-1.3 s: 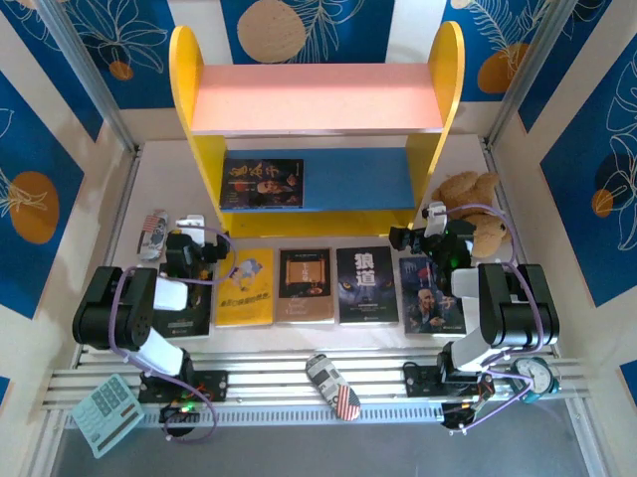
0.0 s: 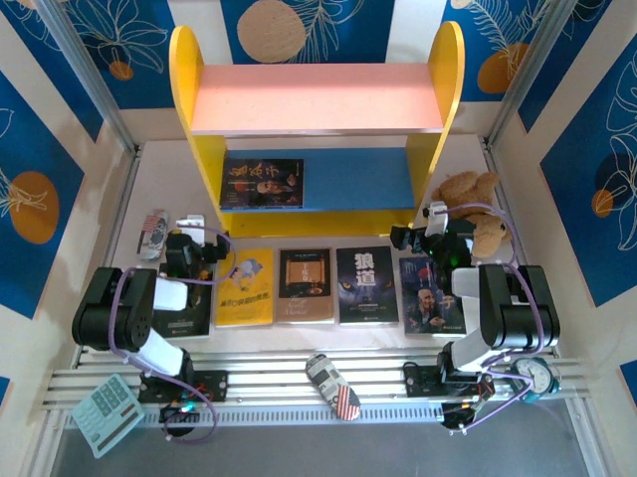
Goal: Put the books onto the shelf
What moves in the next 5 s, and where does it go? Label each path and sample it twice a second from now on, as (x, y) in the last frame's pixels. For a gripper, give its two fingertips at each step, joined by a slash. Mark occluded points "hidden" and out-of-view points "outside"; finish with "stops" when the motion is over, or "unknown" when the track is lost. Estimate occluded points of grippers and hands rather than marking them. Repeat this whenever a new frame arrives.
robot's left gripper: (186, 230)/(220, 230) (158, 222)/(195, 214) (193, 213)/(229, 207) (276, 219)/(310, 226) (318, 219)/(350, 230) (356, 251)/(386, 263) (374, 278)/(403, 286) (371, 282)/(401, 288) (347, 281)/(379, 286) (338, 283)/(371, 286) (335, 284)/(368, 288)
robot's right gripper: (396, 224)/(425, 220) (377, 228)/(410, 217) (396, 243)/(433, 246) (407, 281)/(432, 292) (411, 293)/(434, 306) (432, 277)/(452, 293) (430, 274)/(447, 288) (405, 273)/(421, 281) (385, 275)/(398, 280) (384, 280)/(396, 284) (389, 279)/(397, 283)

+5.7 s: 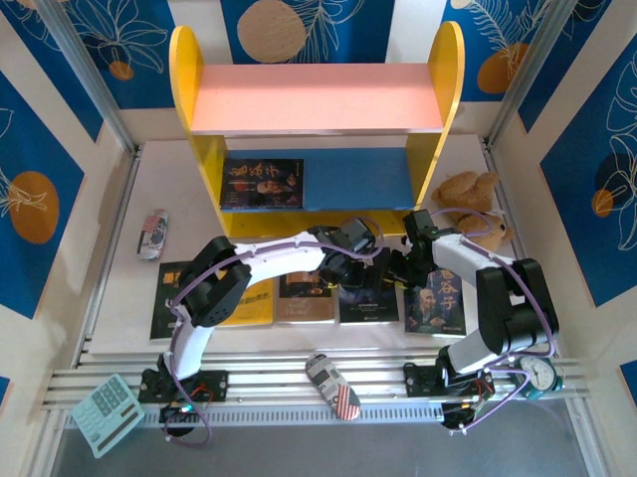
black book with wolf cover: (366, 284) (367, 284) (370, 284) (365, 283) (349, 283) (336, 284) (333, 284) (331, 284) (336, 281) (340, 277) (344, 270)
robot's left gripper: (338, 284)/(370, 287) (342, 285)/(373, 285) (344, 284)/(375, 283) (344, 276)/(374, 276) (324, 277)/(355, 277) (307, 282)/(342, 282) (305, 284)/(340, 284) (307, 286)/(337, 285) (319, 279)/(334, 279) (326, 277)/(333, 277) (337, 271)/(342, 271)
robot's right gripper: (386, 279)/(394, 282) (387, 280)/(394, 282) (389, 280)/(395, 282) (384, 280)/(389, 281) (365, 279)/(370, 280) (355, 280)/(360, 281) (353, 280)/(358, 281) (351, 280)/(356, 281) (348, 280)/(357, 282) (354, 280)/(369, 284) (364, 262)/(382, 268)

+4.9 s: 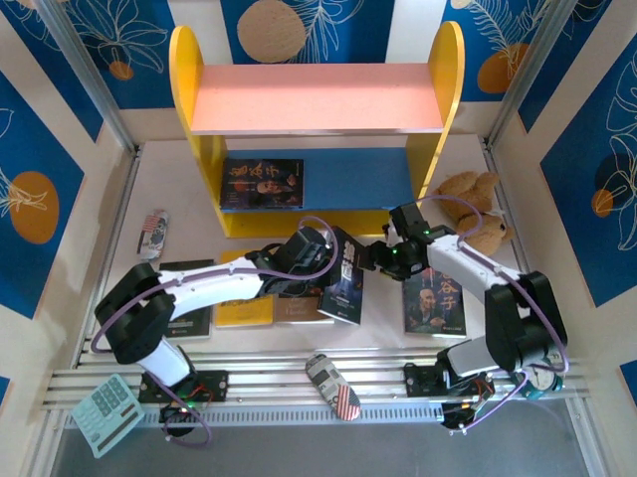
black book with wolf cover: (343, 274) (340, 247) (307, 209) (293, 191) (294, 190) (293, 185) (301, 187) (300, 183) (290, 180) (279, 177) (267, 174)
robot's left gripper: (335, 272)/(340, 272) (329, 246)/(333, 246) (293, 213)/(297, 212) (282, 194)/(286, 192) (286, 194)/(290, 192) (284, 199)/(287, 196) (281, 203)/(289, 197) (250, 209)/(262, 201) (232, 211)/(252, 206) (214, 232)/(236, 230) (204, 238)/(227, 236)
robot's right gripper: (362, 266)/(379, 272) (370, 243)/(390, 252) (348, 240)/(368, 250) (330, 228)/(344, 241) (318, 216)/(326, 231) (323, 213)/(324, 216) (332, 209)/(333, 210) (332, 196)/(333, 197) (323, 190)/(324, 191) (315, 175)/(316, 175) (301, 172)/(303, 173)

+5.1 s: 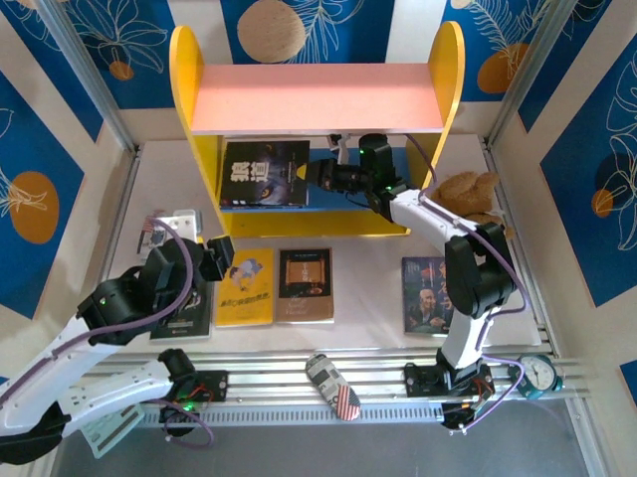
robot's left gripper: (202, 239)/(225, 237) (199, 241)/(223, 239) (199, 241)/(223, 240) (199, 242)/(223, 240) (199, 242)/(223, 241) (199, 243)/(223, 241) (198, 243)/(222, 241) (198, 242)/(223, 241) (204, 243)/(233, 241) (208, 239)/(236, 235) (211, 245)/(238, 241)
robot's right gripper: (300, 172)/(301, 172) (295, 172)/(297, 172) (293, 174)/(295, 174) (294, 170)/(296, 171) (294, 174)/(296, 175) (295, 176)/(297, 176) (293, 176)/(294, 177) (293, 177)/(295, 178) (291, 173)/(301, 177) (303, 186)/(314, 189) (298, 202)/(310, 204)

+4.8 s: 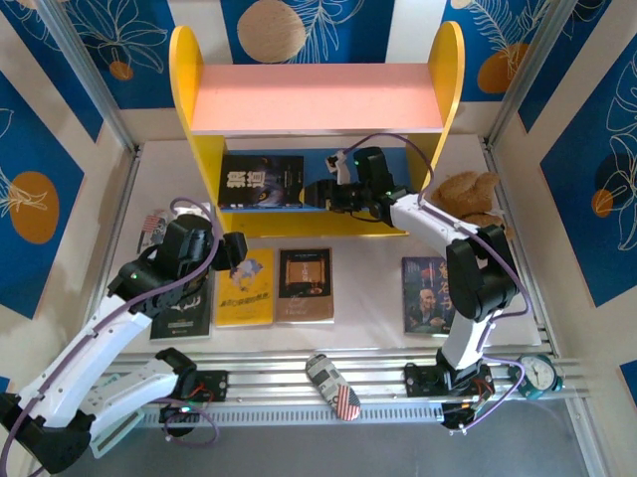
dark book with old man portrait: (433, 295) (433, 295) (433, 295) (433, 295) (433, 295) (433, 295) (433, 295) (433, 295) (433, 295) (432, 295) (408, 289)
robot's left gripper: (211, 243)/(239, 239) (211, 246)/(238, 242) (211, 246)/(239, 242) (211, 247)/(239, 243) (212, 248)/(239, 244) (214, 247)/(241, 243) (213, 247)/(240, 243) (211, 249)/(240, 245) (228, 256)/(253, 254) (233, 256)/(257, 254) (238, 254)/(260, 251)
robot's right gripper: (300, 198)/(312, 200) (297, 203)/(308, 205) (294, 203)/(305, 205) (292, 202)/(304, 204) (293, 201)/(305, 203) (293, 201)/(304, 203) (292, 201)/(304, 203) (312, 202)/(324, 203) (363, 269)/(387, 274) (396, 284)/(427, 295) (375, 287)/(406, 294)

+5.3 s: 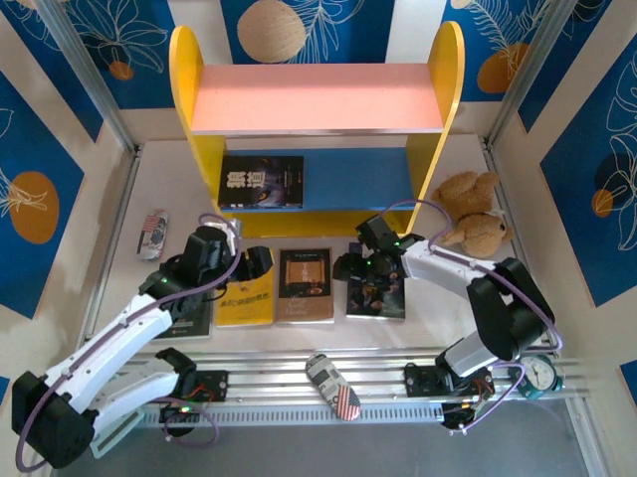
dark book with old man portrait: (375, 280) (375, 280) (375, 280) (375, 280) (375, 280) (371, 279) (371, 279) (373, 279) (369, 279) (321, 279) (321, 279)
robot's left gripper: (249, 259)/(270, 256) (282, 269)/(303, 269) (329, 269)/(348, 271) (342, 275)/(362, 277) (344, 277)/(365, 279) (343, 277)/(364, 279) (344, 277)/(365, 279) (349, 276)/(369, 278) (354, 267)/(374, 270) (321, 279)/(342, 283) (284, 279)/(308, 281)
robot's right gripper: (339, 276)/(366, 282) (369, 261)/(394, 271) (385, 272)/(411, 283) (382, 273)/(405, 282) (385, 276)/(402, 283) (390, 278)/(397, 281) (392, 278)/(397, 280) (393, 279)/(398, 281) (381, 282)/(386, 283) (347, 277)/(352, 278) (345, 277)/(349, 278)

